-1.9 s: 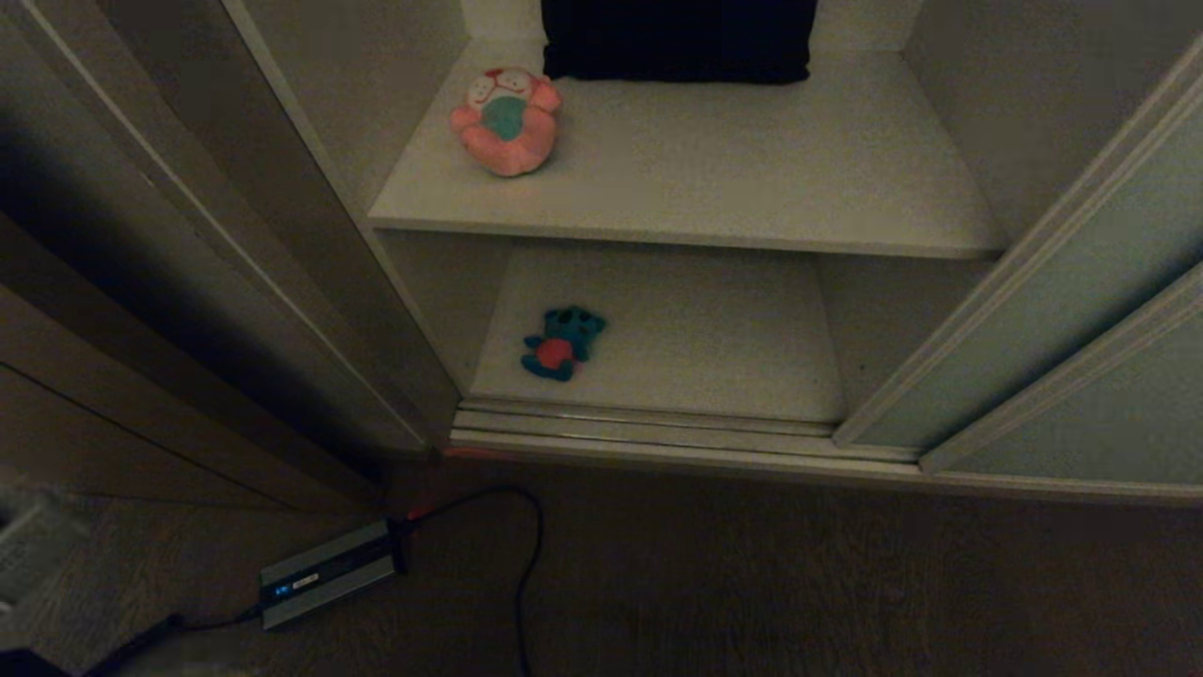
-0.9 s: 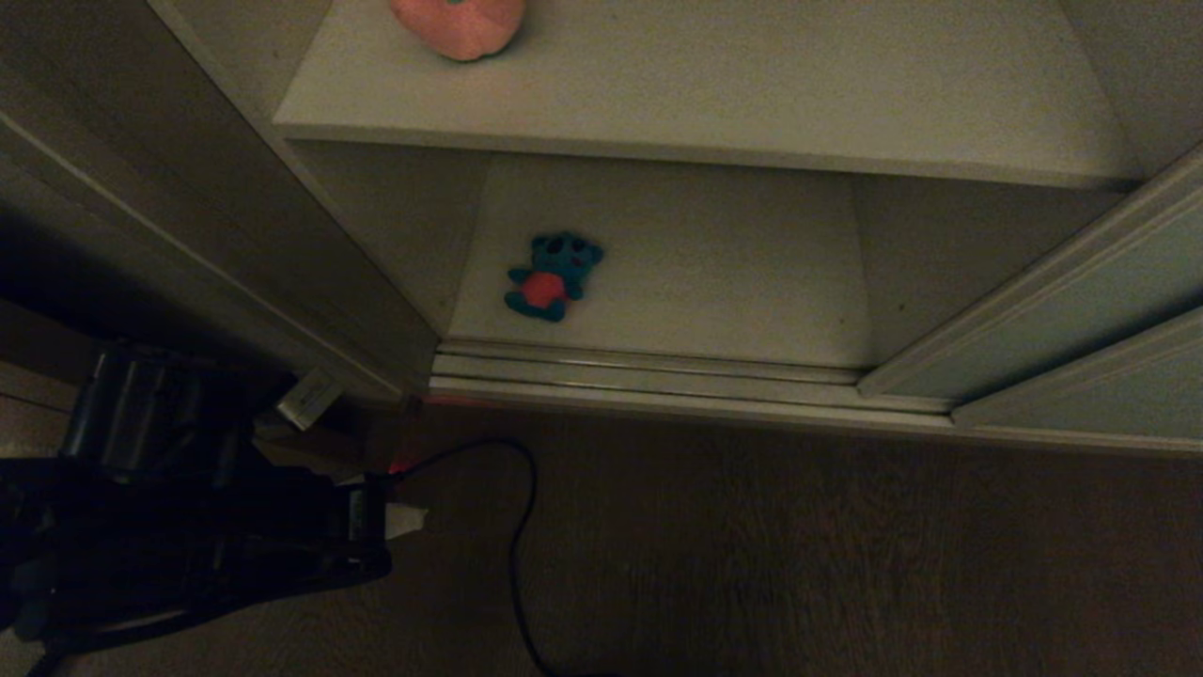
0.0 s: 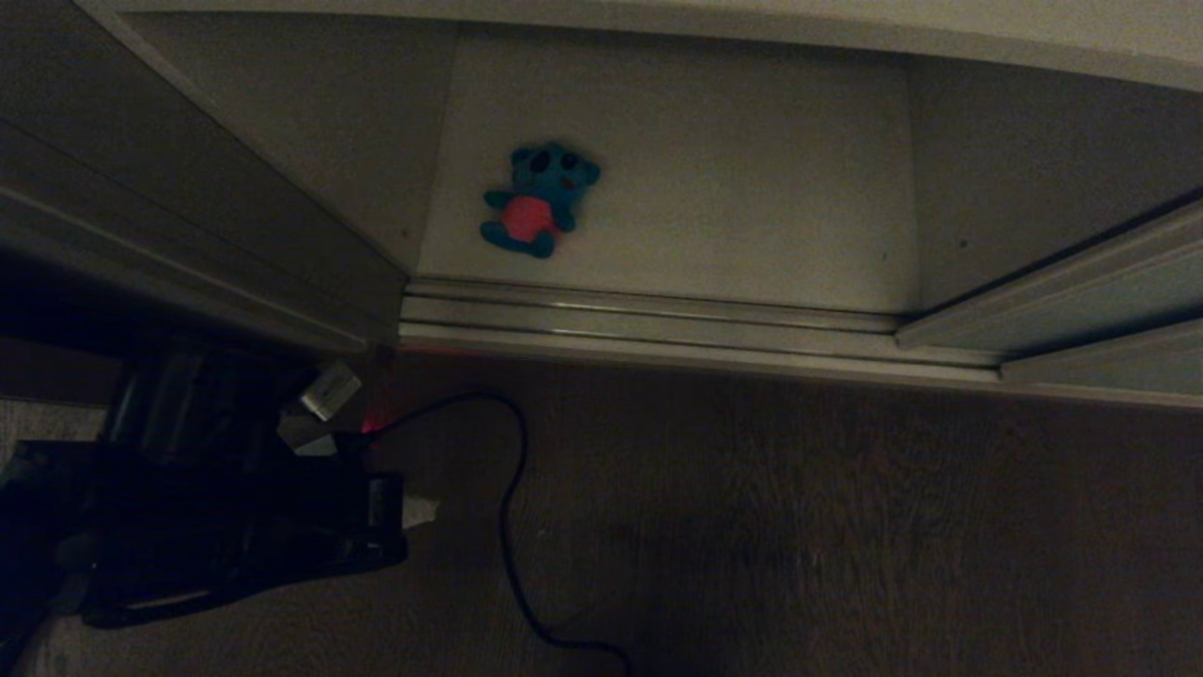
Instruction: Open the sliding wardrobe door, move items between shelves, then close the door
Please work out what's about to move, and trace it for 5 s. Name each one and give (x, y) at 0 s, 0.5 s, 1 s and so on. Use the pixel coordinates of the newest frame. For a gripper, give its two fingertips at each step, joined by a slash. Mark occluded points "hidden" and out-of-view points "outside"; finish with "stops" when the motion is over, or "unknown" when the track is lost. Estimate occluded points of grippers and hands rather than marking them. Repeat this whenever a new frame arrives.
robot's left gripper: (425, 505)/(427, 505) (464, 452)/(465, 452) (493, 309)/(495, 309) (489, 275)/(532, 276) (485, 262)/(550, 275) (482, 230)/(554, 245) (487, 233)/(551, 248) (524, 246)/(526, 247) (522, 235)/(523, 235) (510, 217)/(531, 223) (506, 199)/(560, 217)

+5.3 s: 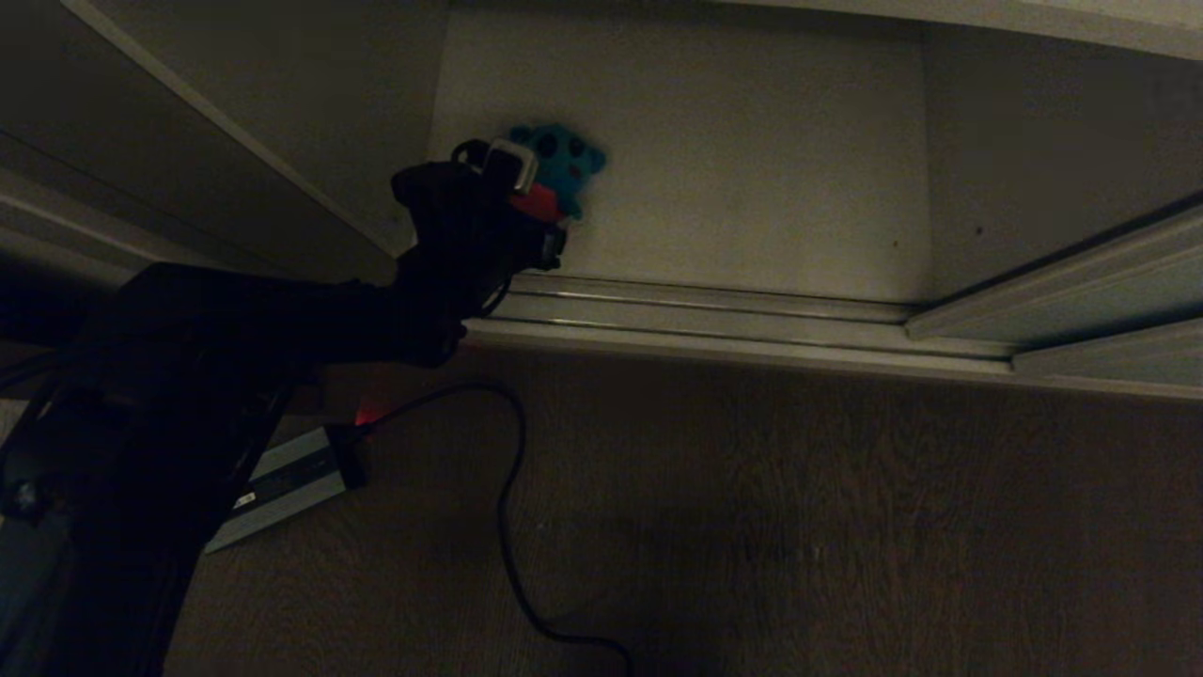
robot's left gripper: (507, 193)/(569, 217) (524, 212)/(589, 243) (516, 236)/(576, 274) (508, 227)/(571, 263) (519, 233)/(553, 252) (533, 243)/(534, 244) (525, 222)/(526, 222) (535, 226)/(542, 229) (517, 228)/(565, 247) (508, 221)/(571, 248) (504, 215)/(572, 244)

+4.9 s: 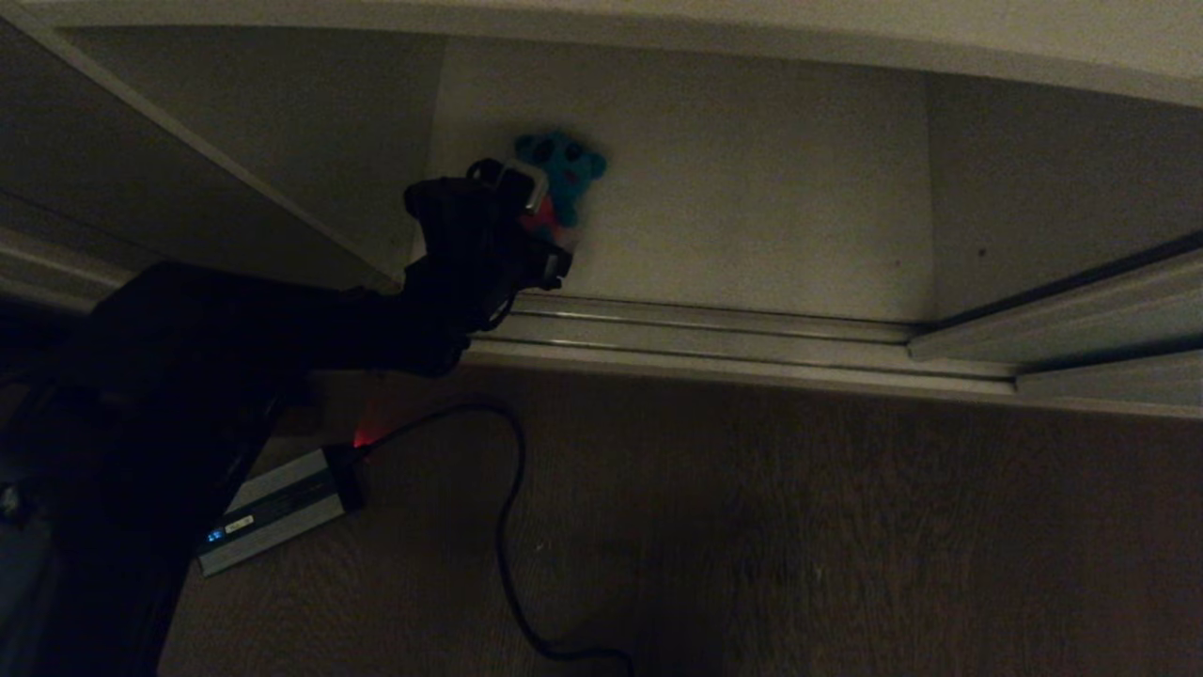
blue plush toy with pink belly: (547, 188) (544, 216) (542, 219) (544, 219) (539, 198) (527, 183) (517, 190) (510, 210) (503, 230) (493, 259) (442, 323)
robot's left gripper: (503, 212)/(571, 241) (508, 227)/(576, 257) (519, 245)/(572, 271) (538, 253)/(555, 261) (530, 226)/(544, 231) (515, 228)/(530, 231) (507, 228)/(522, 231) (508, 221)/(523, 224) (492, 258)/(507, 262) (468, 292)/(487, 298) (403, 356)/(423, 365)

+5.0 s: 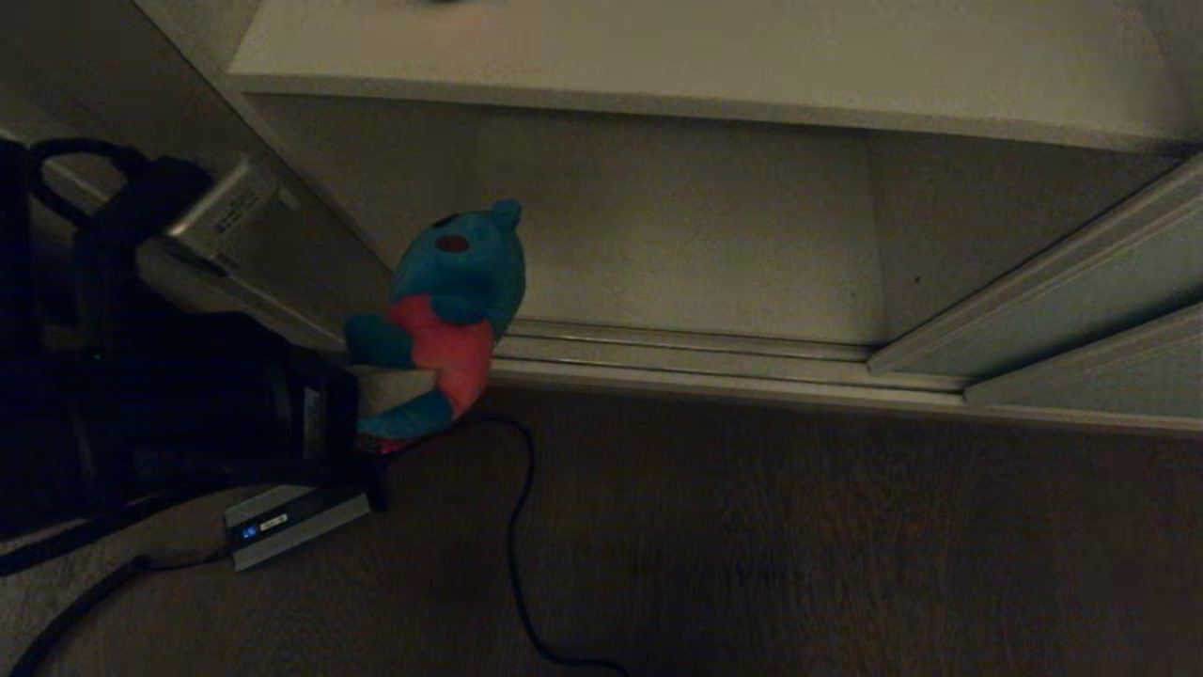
blue plush toy with pink belly: (442, 323) (429, 232) (488, 171) (552, 112) (617, 53) (623, 69) (629, 86) (641, 109) stops
robot's left gripper: (403, 356)/(423, 365) (389, 275)/(411, 283) (393, 163)/(417, 168) (496, 61)/(519, 63) (605, 101)/(625, 103) (621, 122)/(639, 124) (600, 124)/(647, 130) (564, 71)/(651, 73) (542, 38)/(602, 32) (552, 245)/(554, 246) (590, 202)/(592, 202)

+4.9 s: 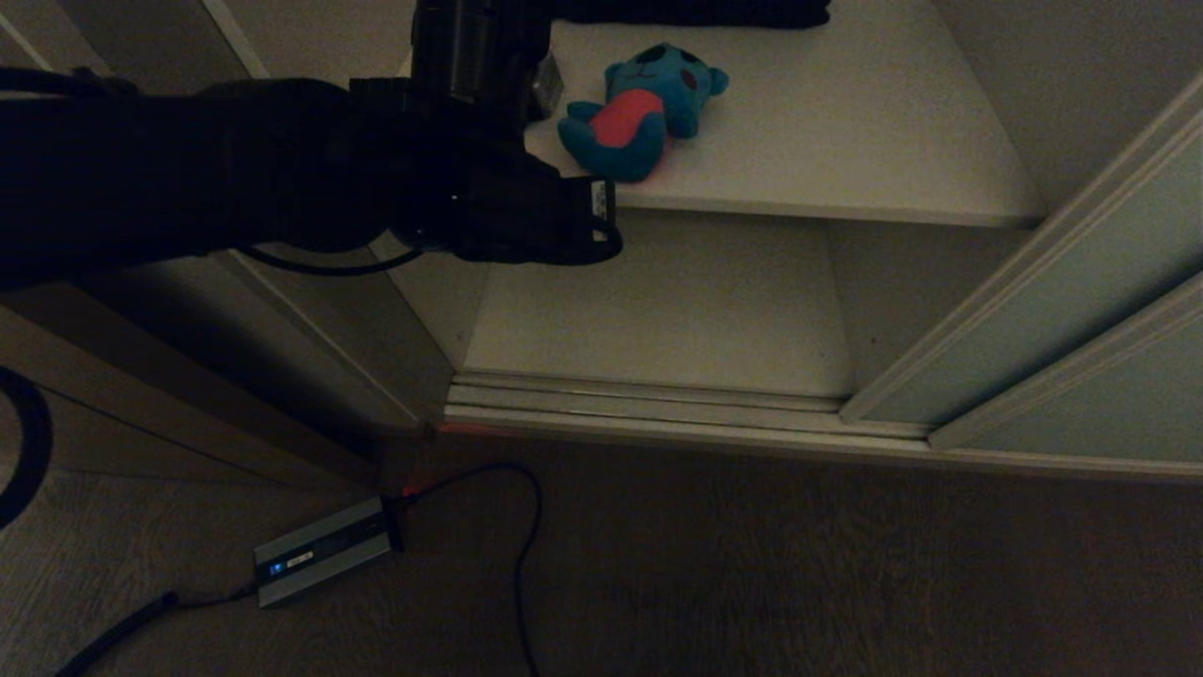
robot's left gripper: (584, 224)/(586, 224) (601, 172)/(602, 172) (625, 165)/(627, 165) (616, 109)/(617, 109) (540, 94)/(542, 94) (142, 378)/(144, 379) outside outside outside outside outside

